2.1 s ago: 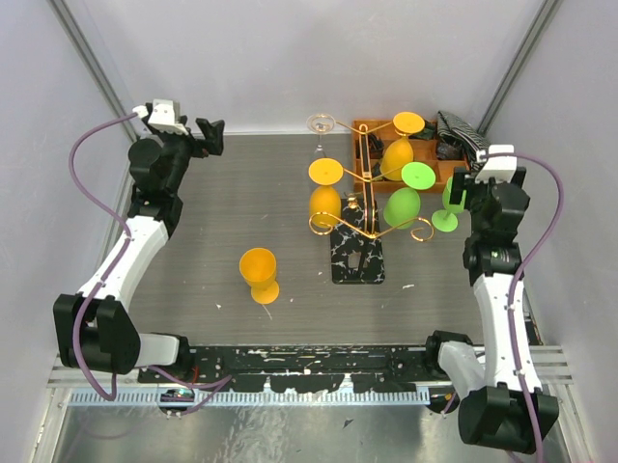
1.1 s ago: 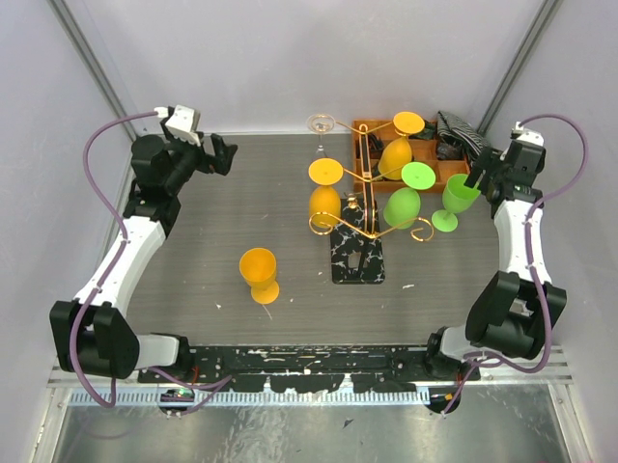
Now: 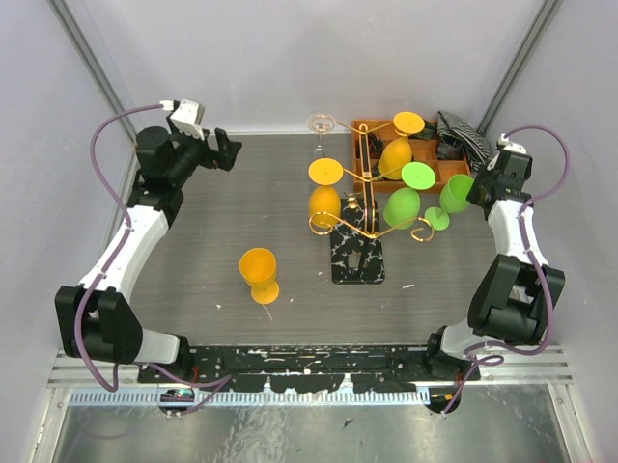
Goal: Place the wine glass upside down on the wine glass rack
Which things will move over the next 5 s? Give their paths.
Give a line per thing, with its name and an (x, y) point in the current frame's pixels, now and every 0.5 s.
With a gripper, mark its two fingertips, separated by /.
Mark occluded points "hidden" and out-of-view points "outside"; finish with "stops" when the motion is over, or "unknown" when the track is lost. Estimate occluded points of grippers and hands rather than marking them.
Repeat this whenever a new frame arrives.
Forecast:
green wine glass: (452, 200) (466, 190) (497, 111) (384, 104) (297, 114) (270, 120) (247, 137) (238, 144) (234, 150) (237, 154) (239, 152)
robot's left gripper: (210, 132)/(240, 142) (210, 122)/(240, 128) (208, 91)/(233, 80) (228, 118)/(221, 90) (231, 130)/(214, 104) (228, 152)/(211, 126) (229, 152)/(212, 127) (231, 152)/(215, 129) (231, 147)/(220, 130) (232, 140)/(227, 133) (231, 131)/(229, 128)
robot's right gripper: (474, 195)/(475, 196) (493, 184)/(493, 184) (521, 103)/(522, 103) (405, 77)/(406, 77) (313, 105)/(314, 104) (285, 107)/(286, 106) (264, 122)/(264, 122) (249, 133)/(250, 132) (248, 135)/(248, 135) (250, 140)/(250, 139) (248, 144)/(257, 133)

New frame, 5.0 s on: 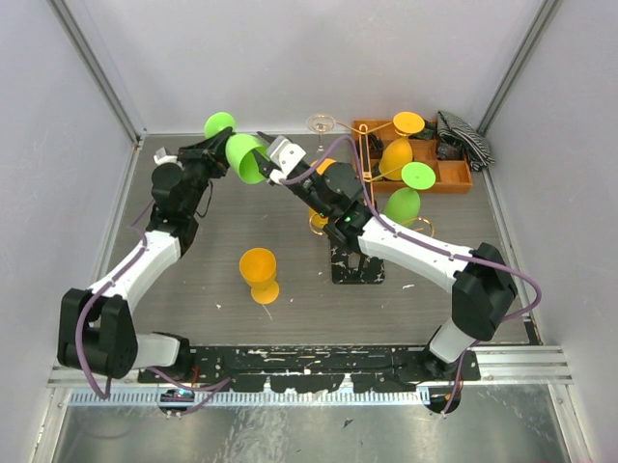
green wine glass: (239, 151) (213, 116) (228, 130) (273, 178) (318, 226) (352, 252) (381, 267) (388, 266) (389, 260) (395, 254) (407, 252)
robot's left gripper: (231, 131)/(229, 128) (191, 73)/(190, 71) (188, 78)/(189, 78) (215, 122)/(218, 124) (334, 200)/(336, 203) (378, 251)/(379, 254) (405, 248)/(407, 251) (404, 248)/(407, 249) (400, 240)/(402, 241) (404, 227)/(406, 228) (421, 230)/(424, 231)
robot's right gripper: (248, 144)/(257, 132) (255, 148)/(278, 121) (360, 87)/(394, 74) (452, 92)/(487, 95) (455, 112)/(489, 116) (464, 120)/(497, 124) (469, 122)/(502, 126) stops

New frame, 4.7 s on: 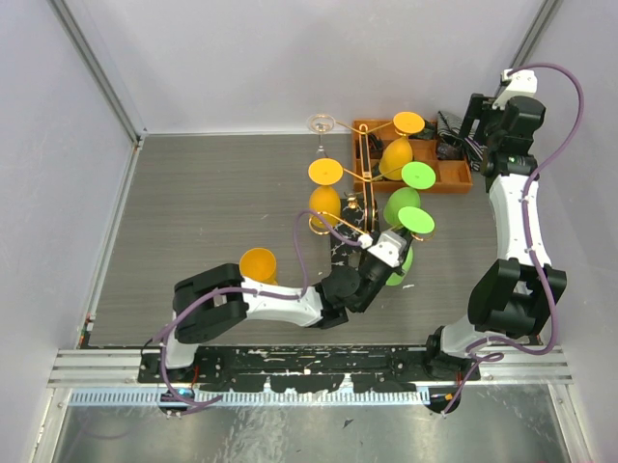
green wine glass: (400, 250) (414, 255) (400, 258) (411, 251) stops
robot's left gripper: (411, 226)/(414, 227) (428, 236)/(430, 237) (411, 238)/(413, 239) (381, 235)/(405, 254) (374, 241)/(401, 266) (349, 198)/(388, 226) (261, 142)/(302, 156) (235, 193)/(272, 206) (218, 225)/(253, 232) (226, 243)/(257, 251) (238, 256)/(254, 261)
robot's right gripper: (469, 119)/(503, 123) (471, 120)/(505, 124) (472, 120)/(507, 124) (470, 120)/(506, 124) (473, 101)/(513, 107) (479, 80)/(521, 89) (448, 74)/(487, 82) (380, 93)/(416, 94) stops

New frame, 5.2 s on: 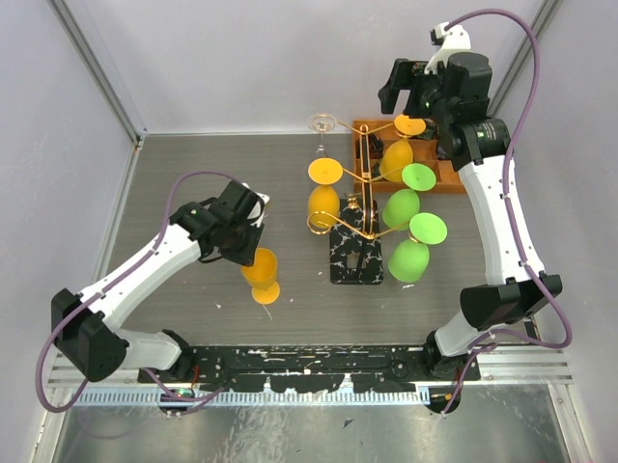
orange wine glass: (261, 274) (260, 240) (256, 138) (272, 83) (275, 62) (283, 62) (290, 64) (296, 67) (298, 68) (298, 73) (301, 74)
robot's left gripper: (246, 260)/(252, 262) (242, 230)/(242, 230) (236, 127)/(236, 127) (253, 77)/(253, 77) (251, 73)/(251, 73) (259, 77)/(259, 77) (268, 80)/(268, 80) (272, 85)/(272, 85) (279, 90)/(279, 90) (276, 96)/(294, 100) (274, 114)/(304, 125)
robot's right gripper: (381, 93)/(419, 93) (378, 86)/(416, 86) (356, 84)/(388, 87) (329, 63)/(344, 72) (313, 46)/(318, 57) (299, 39)/(304, 49) (293, 41)/(297, 48) (294, 46)/(296, 50) (295, 47)/(296, 51) (294, 49)/(296, 50) (300, 43)/(302, 43)

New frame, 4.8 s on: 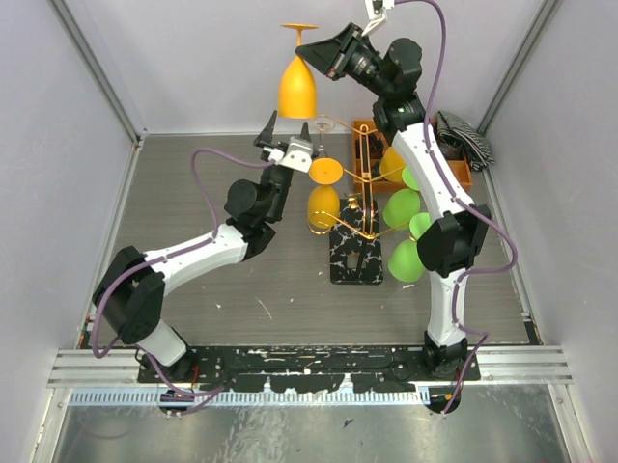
orange wine glass: (297, 78) (309, 64) (323, 97) (349, 172) (356, 203) (359, 239) (356, 248) (348, 253) (347, 254) (339, 252) (334, 246)
robot's left gripper: (277, 112)/(305, 121) (264, 114)/(297, 124) (212, 85)/(246, 86) (218, 96)/(250, 97) stops
robot's right gripper: (296, 50)/(298, 50) (307, 33)/(309, 33) (322, 69)/(326, 68) (344, 151)/(348, 149) (344, 179)/(347, 176) (347, 214)/(349, 211) (348, 226)/(350, 224) (340, 227)/(343, 224) (339, 234)/(341, 232) (333, 230)/(335, 228) (328, 221)/(331, 219)

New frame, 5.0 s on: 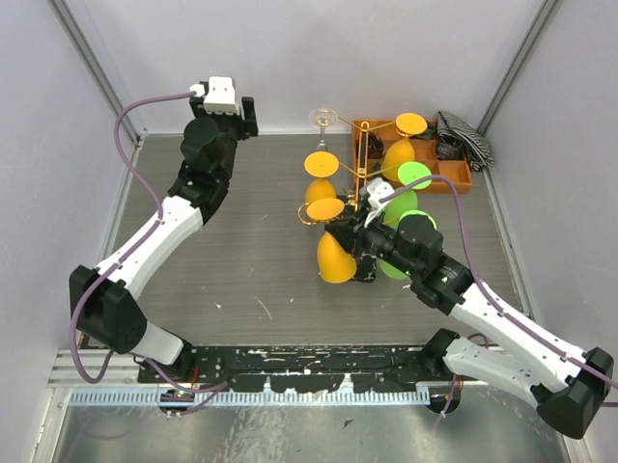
green wine glass: (403, 247) (401, 241) (397, 239) (388, 239) (385, 240) (386, 240) (385, 240) (383, 240) stops
orange wine glass: (334, 246) (327, 237) (318, 229) (310, 225) (310, 224) (312, 223) (302, 223) (298, 219) (295, 215) (291, 212) (289, 208)
gold wine glass rack: (357, 206) (356, 201) (353, 197) (350, 196) (349, 195) stops
robot's left gripper: (219, 100)/(250, 101) (219, 102)/(250, 103) (214, 105)/(245, 105) (211, 103)/(242, 103) (210, 104)/(241, 104) (209, 107)/(240, 107) (204, 110)/(236, 110) (202, 110)/(234, 110) (196, 112)/(228, 111) (193, 114)/(225, 113) (192, 116)/(224, 114)
robot's right gripper: (328, 223)/(331, 221) (323, 212)/(326, 210) (318, 216)/(321, 214) (312, 211)/(316, 209) (309, 209)/(313, 206) (314, 208)/(318, 207) (296, 212)/(300, 210) (305, 202)/(308, 200) (296, 198)/(300, 196) (290, 196)/(293, 194) (285, 197)/(290, 194)

